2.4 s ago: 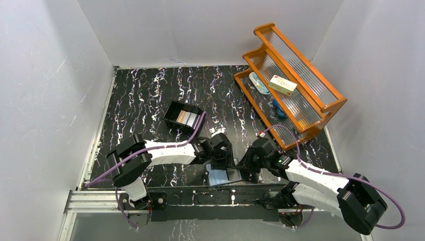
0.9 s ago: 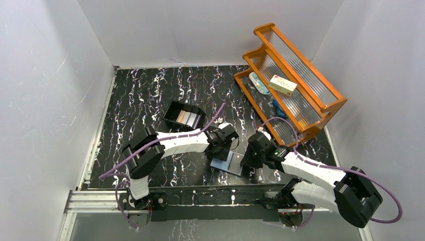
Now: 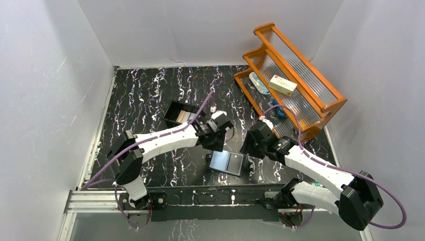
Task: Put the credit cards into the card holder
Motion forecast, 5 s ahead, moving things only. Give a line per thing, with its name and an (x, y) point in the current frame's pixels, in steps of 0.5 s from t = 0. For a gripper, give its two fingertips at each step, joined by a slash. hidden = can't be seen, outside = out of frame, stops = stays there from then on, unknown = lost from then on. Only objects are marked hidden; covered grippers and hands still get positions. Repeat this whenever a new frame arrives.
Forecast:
robot's left gripper: (213, 147)/(218, 149) (184, 116)/(191, 118) (173, 109)/(182, 111) (177, 111)/(186, 113) (181, 111)/(186, 113) (188, 112)/(190, 112) (189, 110)/(189, 110) (184, 104)/(184, 104) (191, 95)/(191, 95) (205, 110)/(205, 110) (208, 114)/(208, 114)
robot's right gripper: (241, 151)/(250, 153) (239, 149)/(248, 151) (236, 144)/(245, 146) (235, 142)/(244, 144) (234, 140)/(243, 142) (234, 140)/(243, 141) (234, 140)/(242, 141) (234, 139)/(242, 141) (223, 134)/(229, 137) (219, 125)/(222, 128) (217, 124)/(218, 125)

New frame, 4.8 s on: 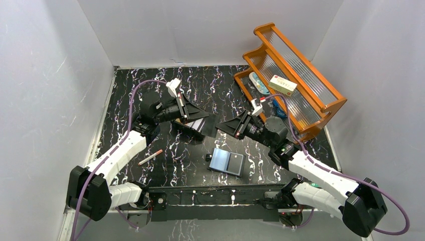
black credit card: (210, 126) (217, 134) (228, 157) (231, 161) stops
robot's left gripper: (208, 115)/(208, 115) (201, 121)/(205, 119) (210, 149)/(215, 148) (209, 159)/(212, 159) (209, 164)/(210, 164) stops
robot's right gripper: (218, 125)/(219, 126) (224, 134)/(224, 134) (233, 156)/(233, 156) stops

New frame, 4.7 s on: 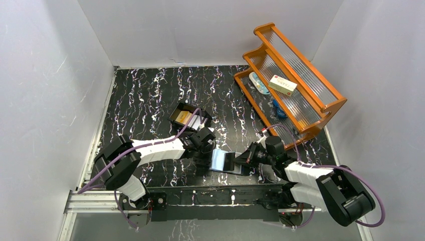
black credit card: (230, 161) (231, 160) (232, 162) (232, 161) (232, 159) (232, 159) (233, 159) (234, 159) (234, 161) (237, 166) (238, 166)
robot's right gripper: (234, 160)/(234, 160) (235, 158)/(235, 158) (236, 161)/(236, 161) (237, 158)/(237, 158) (236, 157)/(236, 157) (233, 157)/(234, 158) (230, 155)/(233, 157) (227, 157)/(230, 158) (225, 157)/(227, 158) (231, 161)/(236, 163) (232, 159)/(237, 161)

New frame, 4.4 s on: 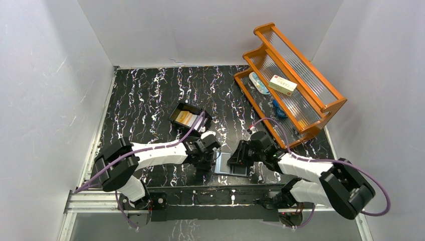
robot's left gripper: (206, 166)/(209, 167) (214, 162)/(216, 162) (217, 164)/(218, 164) (217, 164)/(218, 164) (217, 164)/(218, 164) (217, 164)/(218, 164) (213, 162)/(215, 162) (218, 159)/(222, 159) stops

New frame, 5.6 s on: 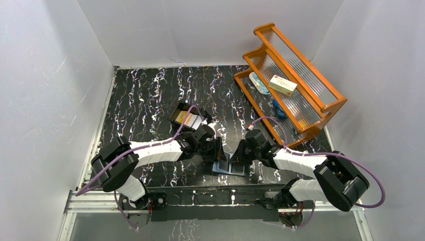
robot's left gripper: (221, 160)/(226, 160) (223, 160)/(228, 160) (226, 159)/(231, 159) (233, 158)/(238, 158) (237, 159)/(242, 159) (207, 124)/(213, 125) (180, 116)/(188, 118) (182, 112)/(191, 116) (188, 113)/(192, 115) (189, 115)/(194, 117) (191, 114)/(192, 115)
robot's right gripper: (230, 160)/(231, 161) (231, 160)/(233, 161) (235, 160)/(237, 161) (245, 152)/(247, 153) (249, 150)/(252, 151) (246, 150)/(250, 151) (244, 147)/(248, 148) stops

